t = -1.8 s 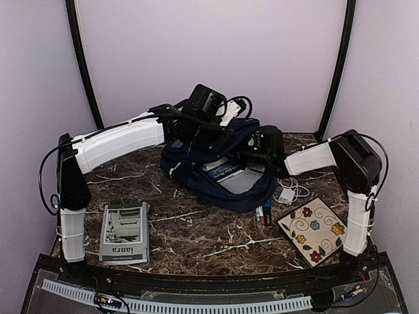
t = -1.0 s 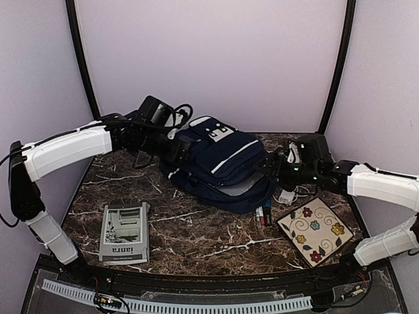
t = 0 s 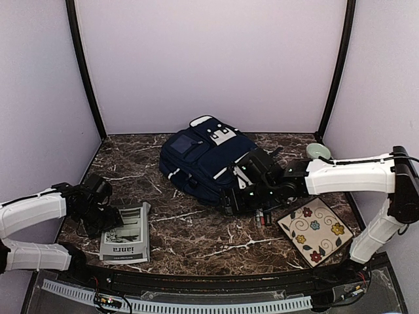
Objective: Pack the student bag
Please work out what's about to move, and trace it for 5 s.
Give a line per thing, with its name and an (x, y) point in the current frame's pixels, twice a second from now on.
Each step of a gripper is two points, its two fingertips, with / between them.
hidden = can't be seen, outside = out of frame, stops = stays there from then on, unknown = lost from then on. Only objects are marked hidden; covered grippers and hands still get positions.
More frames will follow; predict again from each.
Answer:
grey ianra book: (125, 233) (157, 231) (191, 249) (191, 249) (197, 251) (205, 254) (206, 252) (204, 241) (211, 220) (230, 206) (232, 209)
left gripper: (122, 221)/(115, 231) (148, 220)/(146, 225) (177, 244)/(172, 249) (182, 270)/(175, 278) (179, 268)/(173, 273) (172, 259)/(169, 264) (176, 265)/(173, 272) (177, 261)/(174, 267) (185, 243)/(182, 249) (195, 221)/(192, 227) (198, 219)/(194, 225)
right gripper: (218, 199)/(222, 211) (214, 201)/(218, 212) (200, 208)/(205, 217) (197, 223)/(202, 228) (210, 234)/(216, 237) (230, 244)/(236, 247) (221, 235)/(227, 240) (214, 219)/(219, 223) (220, 198)/(224, 202) (243, 197)/(247, 200) (244, 198)/(247, 201)

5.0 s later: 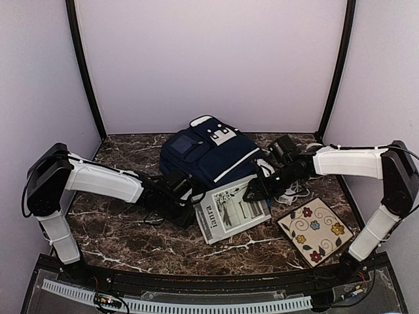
grey ianra book: (232, 209) (232, 212) (236, 201) (288, 152) (295, 161) (295, 166) (268, 169) (240, 157) (222, 154) (221, 159) (221, 167)
left gripper: (198, 219)/(194, 225) (194, 217)/(192, 223) (198, 210)/(194, 219) (227, 176)/(222, 184) (240, 189)/(236, 194) (241, 167)/(239, 170) (229, 145)/(227, 148) (233, 149)/(232, 152) (233, 149)/(232, 151) (226, 151)/(223, 156) (222, 159)/(216, 171)
right gripper: (244, 198)/(247, 201) (238, 199)/(242, 202) (246, 188)/(249, 191) (302, 144)/(304, 147) (307, 152)/(310, 155) (310, 157)/(312, 160) (283, 163)/(285, 167) (254, 153)/(256, 157) (235, 152)/(237, 158) (247, 149)/(249, 159) (265, 165)/(265, 174)

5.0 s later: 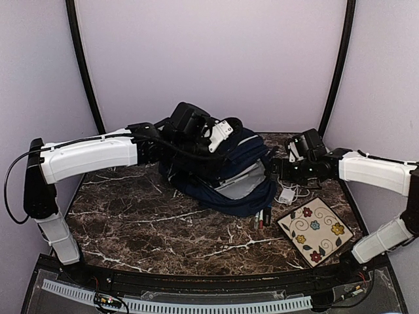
navy blue backpack: (216, 166) (217, 166) (218, 166) (203, 171) (198, 177) (198, 177) (198, 177) (198, 177) (195, 179) stops
left gripper: (228, 162)/(221, 175) (170, 127)/(168, 133) (170, 151)/(169, 155) (149, 185)/(149, 189) (147, 200)/(147, 203) (147, 200)/(147, 203) (147, 200)/(147, 203) (147, 200)/(147, 203) (136, 191)/(136, 194) (200, 192)/(197, 206) (240, 203)/(240, 210)
right gripper: (265, 164)/(266, 173) (259, 175)/(259, 180) (255, 171)/(256, 174) (252, 144)/(253, 148) (268, 151)/(270, 156) (212, 199)/(213, 206) (204, 196)/(205, 200) (206, 195)/(207, 199) (248, 191)/(249, 194) stops

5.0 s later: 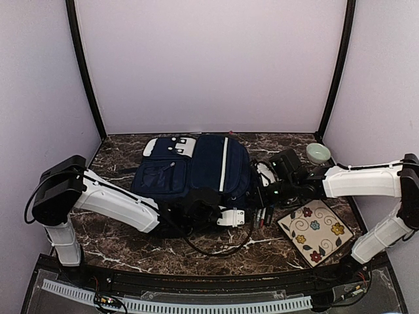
navy blue backpack: (194, 181) (194, 179) (189, 183) (183, 190) (185, 191) (187, 191) stops
left gripper: (240, 203)/(240, 211) (236, 198)/(237, 201) (229, 211)/(229, 214) (207, 217)/(207, 221) (190, 201)/(191, 205) (177, 179)/(177, 183) (164, 157)/(164, 160) (160, 145)/(158, 154) (199, 210)/(199, 221) (207, 219)/(207, 223) (201, 220)/(201, 223)
right gripper: (249, 194)/(250, 197) (252, 191)/(253, 194) (248, 184)/(249, 187) (242, 177)/(244, 180) (233, 185)/(235, 188) (220, 201)/(221, 204) (206, 218)/(208, 221) (202, 223)/(203, 226) (206, 220)/(207, 223) (209, 219)/(211, 222) (235, 194)/(236, 197)

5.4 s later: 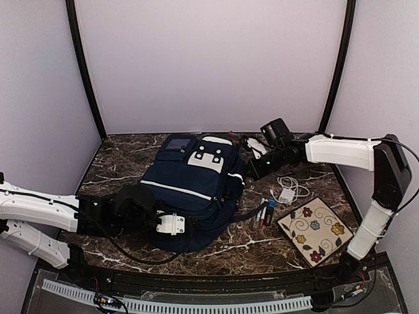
left gripper: (198, 223)/(198, 226) (196, 224)/(196, 227) (196, 224)/(196, 227) (196, 223)/(196, 227) (196, 222)/(196, 225) (198, 219)/(196, 230) (180, 186)/(175, 199) (146, 174)/(144, 182) (143, 180)/(141, 186) (144, 185)/(143, 189) (165, 202)/(163, 207)
right gripper: (245, 172)/(247, 175) (221, 204)/(227, 212) (219, 203)/(223, 210) (221, 197)/(224, 203) (226, 187)/(229, 191) (237, 178)/(241, 182) (231, 186)/(235, 192) (214, 199)/(218, 206) (216, 198)/(219, 205) (219, 197)/(221, 202) (232, 181)/(234, 184)

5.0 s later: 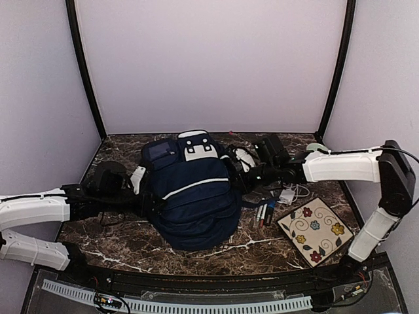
navy blue backpack: (191, 189) (179, 185) (177, 187) (176, 189) (175, 191) (175, 194) (174, 197) (171, 194) (174, 192) (177, 190) (179, 191)
left gripper: (166, 203)/(164, 207) (194, 228)/(184, 232) (197, 200)/(190, 204) (201, 173)/(197, 176) (202, 156)/(200, 159) (201, 155)/(198, 157) (197, 153)/(195, 156) (178, 155)/(176, 158) (140, 168)/(139, 172) (122, 186)/(121, 190) (135, 211)/(135, 216)
right gripper: (232, 181)/(234, 184) (220, 162)/(222, 165) (219, 164)/(221, 167) (217, 167)/(219, 170) (217, 170)/(219, 173) (218, 178)/(220, 181) (208, 198)/(209, 202) (195, 209)/(197, 213) (210, 193)/(212, 196) (220, 175)/(222, 178) (221, 155)/(223, 158)

